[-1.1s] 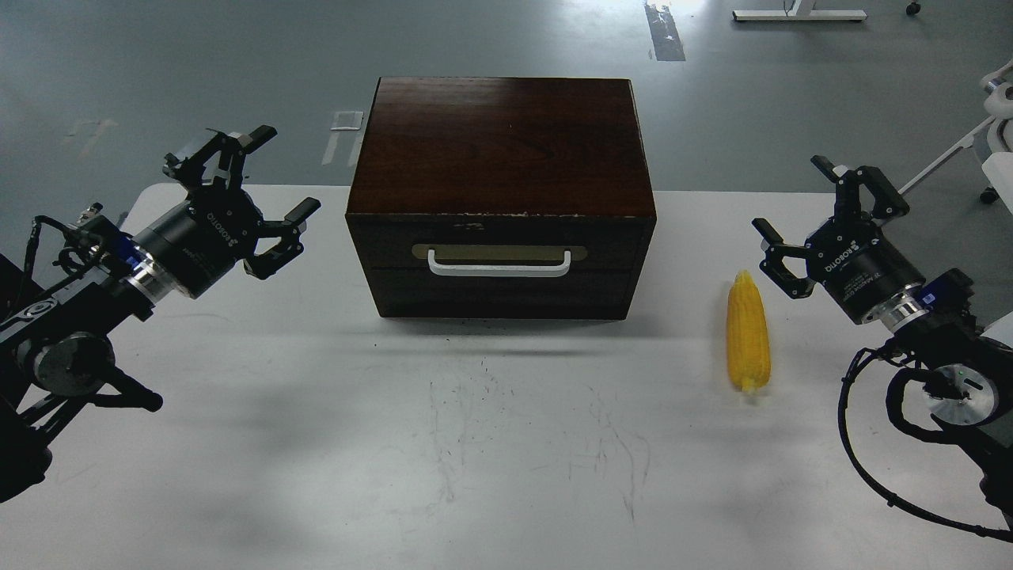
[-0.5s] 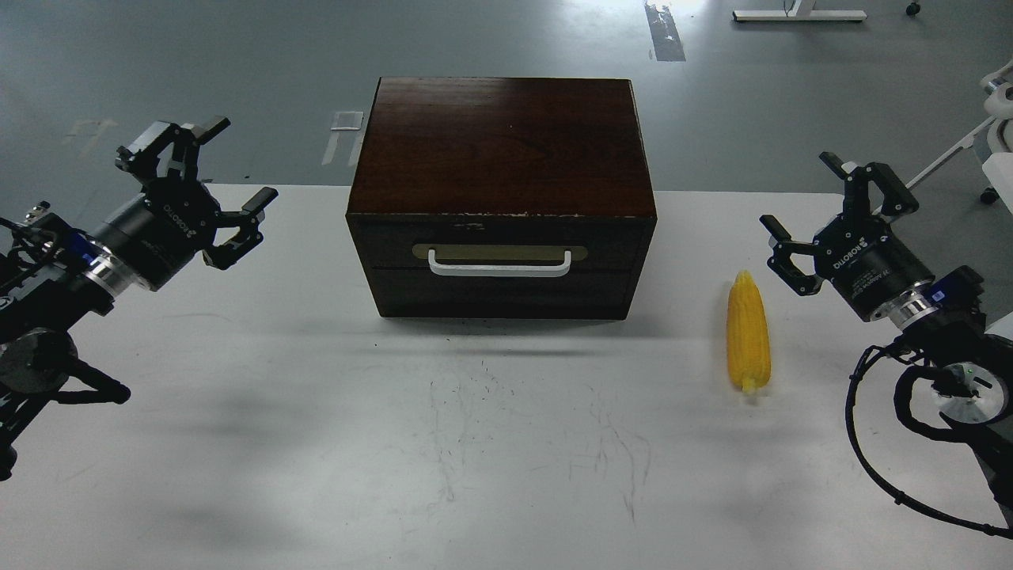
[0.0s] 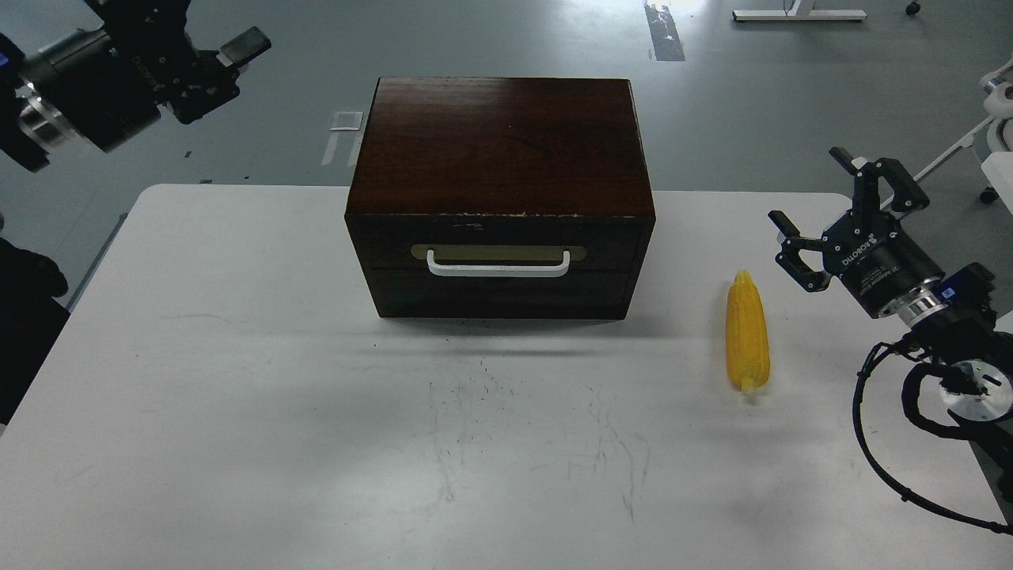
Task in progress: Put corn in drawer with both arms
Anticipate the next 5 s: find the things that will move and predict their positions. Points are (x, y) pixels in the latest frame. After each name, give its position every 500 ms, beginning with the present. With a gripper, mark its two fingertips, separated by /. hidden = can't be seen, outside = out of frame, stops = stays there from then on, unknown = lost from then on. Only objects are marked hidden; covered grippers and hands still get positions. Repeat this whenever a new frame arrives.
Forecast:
dark wooden drawer with white handle: (500, 249) (500, 249) (500, 249) (500, 249) (500, 249) (500, 249) (500, 262) (500, 279) (502, 288) stops
robot's left gripper: outside/(273, 1) (581, 189)/(542, 132) (557, 289)/(542, 217) (537, 305)/(528, 233) (518, 308)/(511, 238) (509, 320)/(503, 250) (517, 353)/(516, 281) (521, 425)/(529, 345) (552, 418)/(556, 333) (547, 107)/(527, 151) (271, 38)/(312, 114)
robot's right gripper: (844, 139)/(784, 197) (848, 129)/(787, 187) (856, 123)/(794, 182) (862, 121)/(799, 180) (870, 118)/(806, 178) (880, 114)/(814, 174) (882, 114)/(816, 173) (883, 115)/(816, 175) (884, 116)/(818, 175) (898, 114)/(831, 174) (896, 106)/(848, 173)

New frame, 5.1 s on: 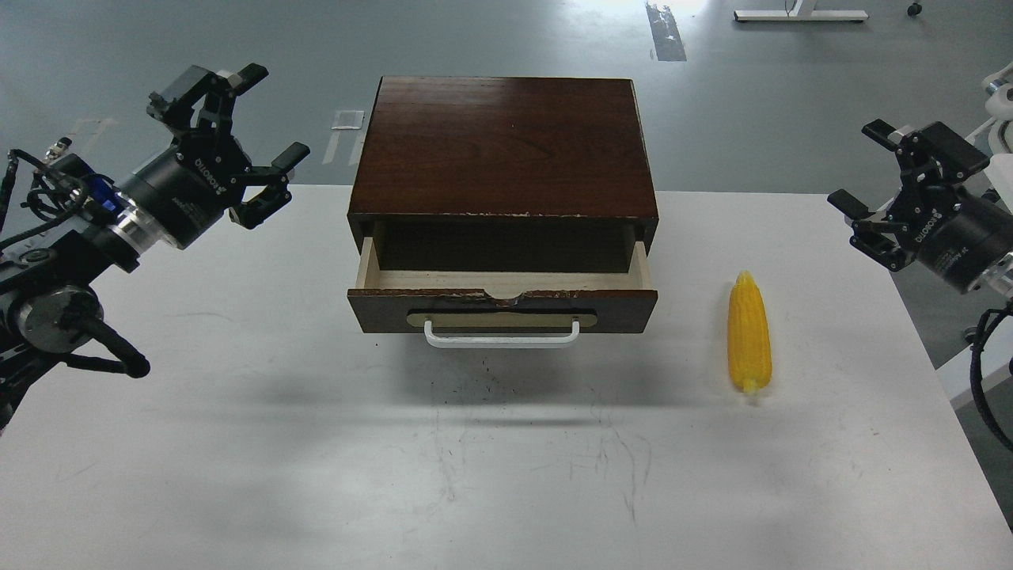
yellow corn cob: (747, 332) (745, 332) (743, 332) (742, 334) (727, 257) (711, 173) (671, 106) (583, 161) (501, 221) (488, 248) (498, 257)
robot's left gripper: (248, 51)/(294, 124) (227, 59)/(280, 130) (229, 60)/(281, 130) (228, 59)/(280, 130) (227, 59)/(280, 130) (228, 61)/(281, 131) (220, 54)/(274, 126) (217, 51)/(271, 123) (203, 48)/(258, 120) stops
robot's right gripper: (877, 114)/(843, 179) (803, 221)/(842, 241) (753, 282)/(795, 298) (725, 307)/(766, 320) (735, 325)/(745, 328) (744, 270)/(747, 270) (667, 109)/(671, 107) (565, 192)/(567, 185) (516, 235)/(516, 225) (519, 263)/(519, 224) (516, 263)/(516, 194)

